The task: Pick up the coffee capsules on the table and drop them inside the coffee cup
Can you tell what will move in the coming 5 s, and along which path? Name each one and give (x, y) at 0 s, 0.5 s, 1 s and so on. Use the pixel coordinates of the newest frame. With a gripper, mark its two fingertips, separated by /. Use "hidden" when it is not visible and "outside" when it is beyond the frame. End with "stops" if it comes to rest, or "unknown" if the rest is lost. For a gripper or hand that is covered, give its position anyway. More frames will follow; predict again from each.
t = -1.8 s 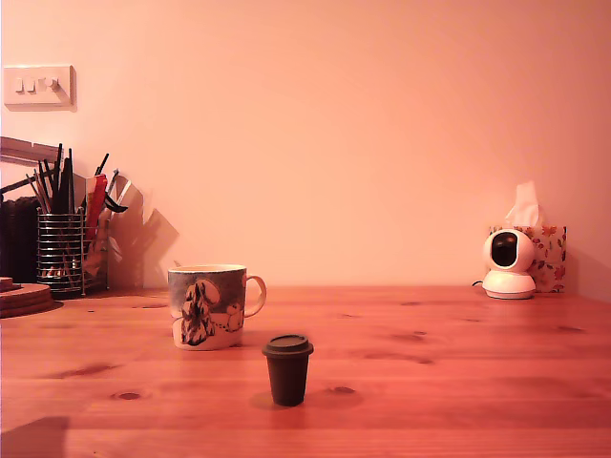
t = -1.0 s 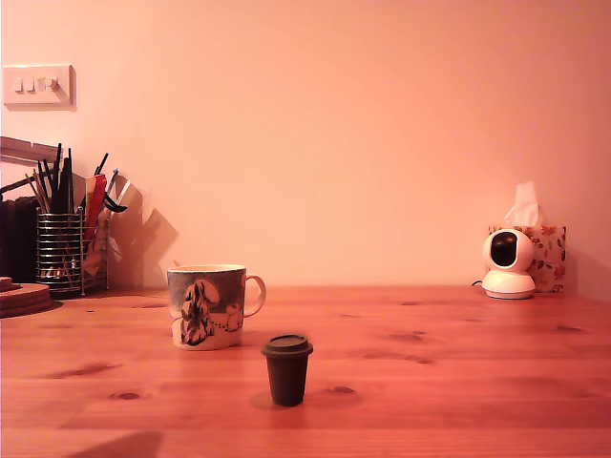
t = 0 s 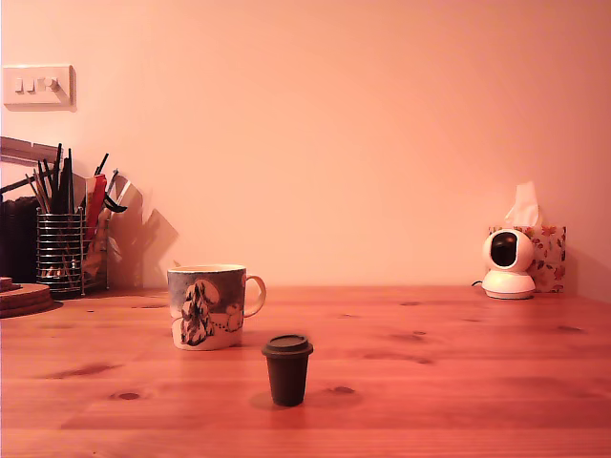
gripper: outside (21, 262)/(21, 262) (26, 322)/(26, 322) (44, 251)/(44, 251) (49, 198)/(73, 189) (63, 200)/(91, 187) (98, 263)/(127, 265) (132, 289)/(159, 304) (152, 308)/(174, 333) (176, 312)/(199, 338) (191, 331)/(213, 358)

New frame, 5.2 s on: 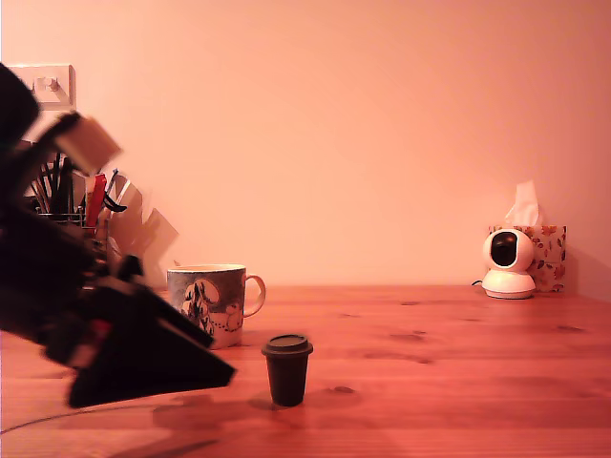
dark brown coffee capsule: (287, 369) (287, 369) (287, 369) (287, 369) (289, 370) (288, 348) (260, 279) (212, 219) (184, 184) (187, 205) (193, 207)
gripper: (209, 345)/(229, 371) (265, 349)/(288, 370) (292, 376)/(315, 396) (299, 383)/(320, 402) (304, 388)/(313, 397) (305, 375)/(314, 383) (273, 313)/(285, 315) (216, 243)/(231, 238) (179, 201)/(196, 196) (188, 226)/(205, 221) (200, 199)/(217, 194)

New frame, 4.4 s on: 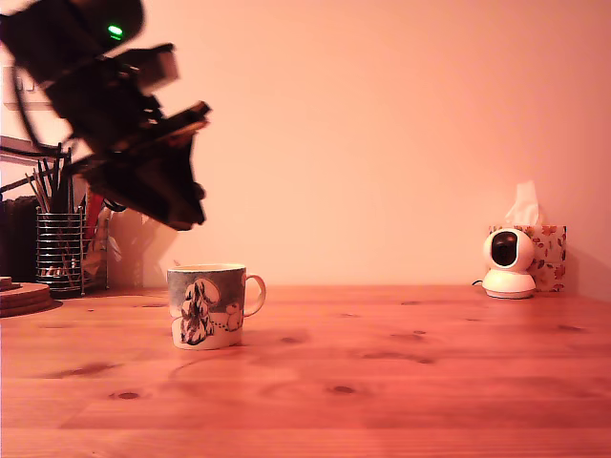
dark brown coffee capsule: (186, 205) (192, 206) (197, 208) (196, 222) (195, 232) hidden hidden hidden hidden hidden hidden
gripper: (183, 227)/(200, 222) (199, 195)/(215, 190) (199, 222)/(215, 218) (192, 245)/(208, 241) (190, 254)/(207, 250) (187, 258)/(218, 249) (194, 257)/(212, 251) (212, 221)/(213, 221) (189, 145)/(190, 144) (142, 152)/(142, 151) (108, 187)/(108, 187)

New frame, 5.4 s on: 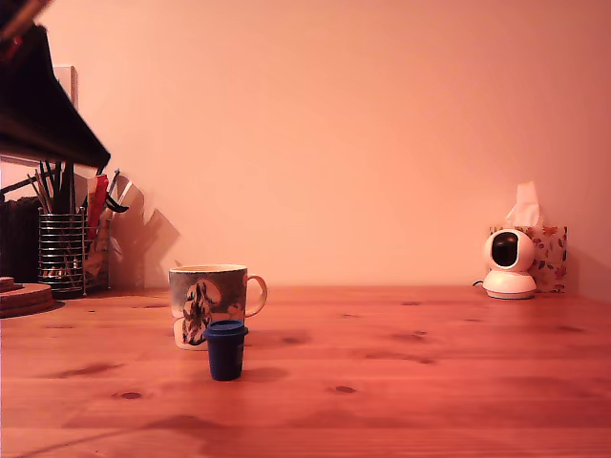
gripper: (104, 158)/(104, 158) (81, 154)/(81, 154) (58, 183)/(58, 183) (54, 192)/(55, 191) (62, 253)/(91, 250) (112, 248)/(142, 251) (114, 266)/(145, 272) (122, 296)/(152, 305) (142, 322)/(173, 334) (182, 344)/(213, 354) (217, 350)/(247, 358)

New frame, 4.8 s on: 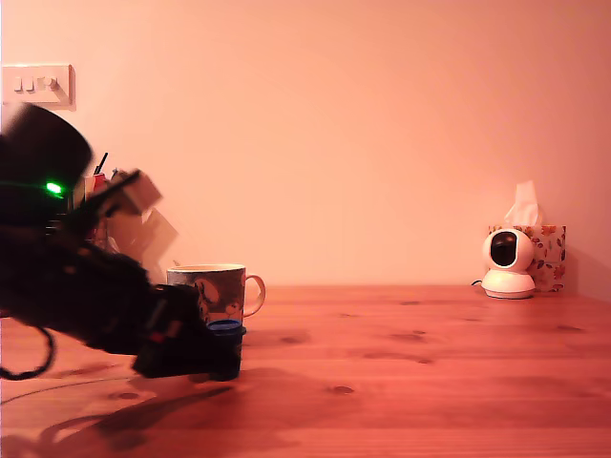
blue coffee capsule: (225, 350) (225, 350) (225, 350) (225, 350) (218, 291) (211, 231) (205, 203) (203, 220) hidden hidden hidden
gripper: (209, 354)/(239, 363) (219, 356)/(245, 364) (236, 335)/(254, 340) (237, 337)/(255, 342) (239, 312)/(257, 315) (222, 214)/(240, 215) (217, 180)/(234, 175) (209, 192)/(228, 186) (209, 238)/(228, 232) (204, 239)/(224, 234) (194, 240)/(223, 236)

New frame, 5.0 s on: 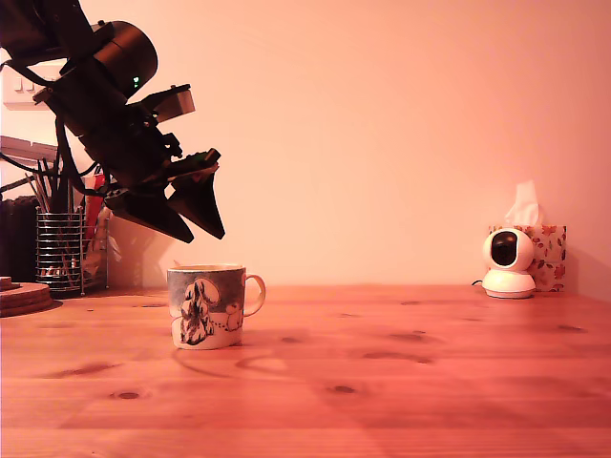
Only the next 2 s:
gripper: (194, 240)/(223, 236) (197, 239)/(219, 236) (207, 243)/(207, 243) (198, 175)/(198, 175) (132, 158)/(132, 158)

